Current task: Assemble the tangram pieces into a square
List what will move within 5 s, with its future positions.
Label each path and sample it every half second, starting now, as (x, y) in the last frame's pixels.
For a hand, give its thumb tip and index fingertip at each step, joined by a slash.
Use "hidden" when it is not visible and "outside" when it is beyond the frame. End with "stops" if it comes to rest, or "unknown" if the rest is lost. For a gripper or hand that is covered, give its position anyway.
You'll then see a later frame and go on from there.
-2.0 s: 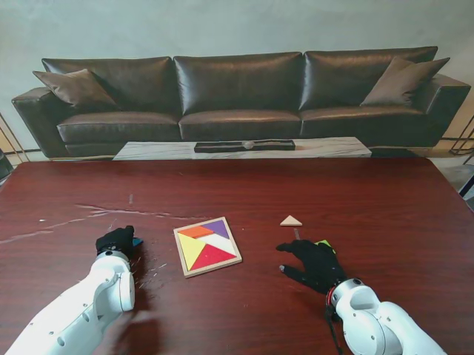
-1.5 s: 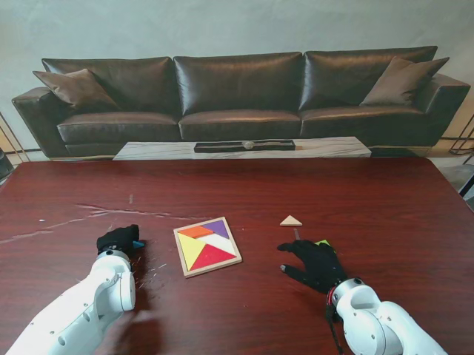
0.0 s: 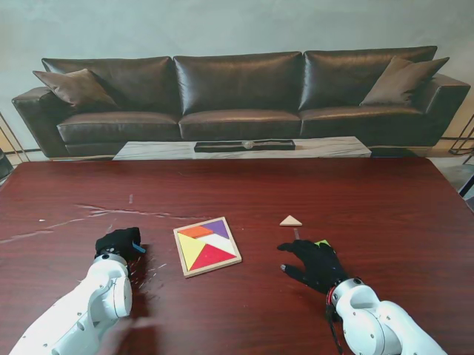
blue triangle tangram piece: (137, 247) (142, 239) (160, 231) (182, 227) (195, 231) (195, 244) (199, 248) (199, 250) (199, 246) (200, 247) (197, 250)
left robot hand: (137, 253)/(138, 243) (138, 244)/(143, 234) (157, 235)/(161, 226) (181, 233)/(182, 223) (195, 237)/(194, 227) (193, 251)/(195, 240) (198, 254)/(199, 243) (197, 255)/(201, 245) (198, 251)/(202, 241) (197, 250)/(202, 241) (199, 247)/(204, 239)

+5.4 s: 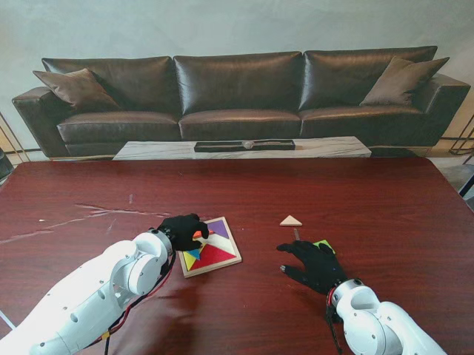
blue triangle tangram piece: (195, 251) (195, 251) (195, 251) (194, 251) (194, 250) (195, 248) (195, 248) (195, 248) (197, 247) (201, 244) (204, 241)
left robot hand: (200, 245)/(206, 237) (195, 247)/(190, 237) (193, 251)/(185, 241) (193, 252)/(185, 242) (195, 251)/(187, 241) (197, 253)/(192, 241) (196, 254)/(198, 236) (194, 258)/(203, 243) (195, 256)/(205, 245) (198, 252)/(209, 243) (200, 248)/(213, 240)

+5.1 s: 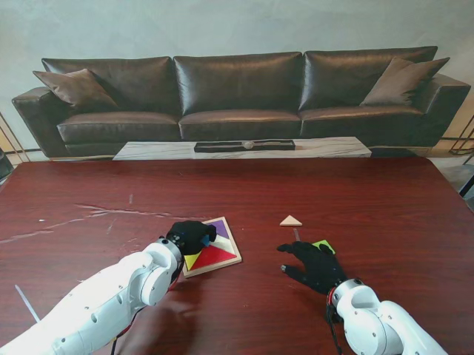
left robot hand: (201, 247)/(213, 240) (202, 245)/(214, 240) (203, 244)/(214, 240) (204, 243)/(216, 240) (205, 243)/(218, 241) (202, 243)/(213, 242) (200, 242)/(211, 241) (200, 242)/(211, 241) (198, 242)/(210, 239) (199, 239)/(208, 232) (203, 248)/(205, 230)
right robot hand: (282, 268)/(278, 248) (282, 268)/(277, 248) (282, 268)/(277, 248) (282, 268)/(277, 248) (282, 268)/(278, 248) (281, 268)/(277, 248) (280, 268)/(275, 248) (280, 268)/(275, 248) (280, 268)/(275, 248) (277, 267)/(272, 248) (274, 265)/(268, 245)

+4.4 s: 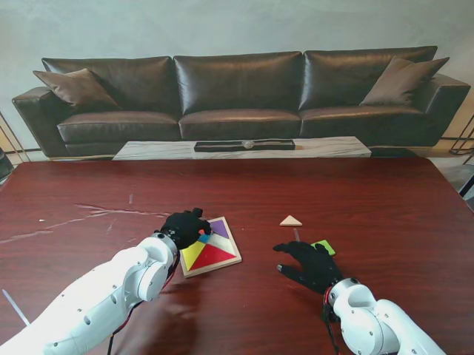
left robot hand: (198, 237)/(209, 232) (204, 247)/(205, 229) (201, 253)/(202, 233) (199, 259)/(200, 237) stops
right robot hand: (278, 267)/(273, 248) (273, 267)/(267, 248) (280, 253)/(271, 232) (286, 239)/(275, 216) (302, 237)/(289, 213) (322, 247)/(306, 223) (325, 255)/(307, 231) (324, 256)/(306, 234) stops

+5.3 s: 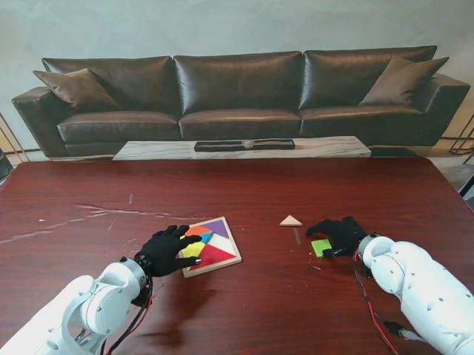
green square tangram piece: (322, 248) (322, 248) (321, 241) (321, 241) (321, 241) (321, 240) (321, 239) (321, 238) (321, 238) (322, 244) (323, 249)
right robot hand: (324, 254)/(307, 235) (323, 256)/(307, 237) (324, 246)/(308, 229) (321, 246)/(308, 231) (320, 251)/(310, 236) (319, 251)/(308, 236) (318, 249)/(307, 236) (317, 247)/(306, 234) (317, 246)/(306, 234) (315, 248)/(308, 239) (314, 250)/(310, 244)

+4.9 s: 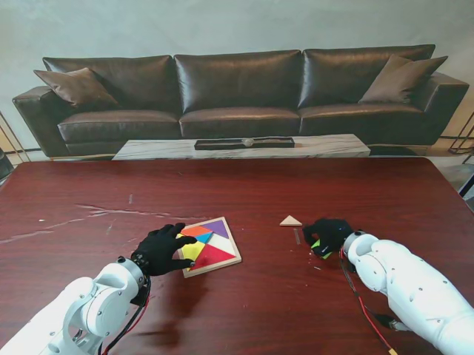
green square tangram piece: (323, 248) (323, 250) (319, 253) (316, 256) (314, 257) (311, 257) (310, 257) stops
right robot hand: (314, 250)/(310, 243) (312, 252)/(310, 246) (308, 256)/(307, 248) (305, 258)/(304, 249) (302, 260)/(300, 250) (301, 261)/(298, 251) (300, 260)/(298, 251) (299, 260)/(297, 252) (298, 258)/(296, 252) (297, 257)/(293, 254) (297, 259)/(291, 257)

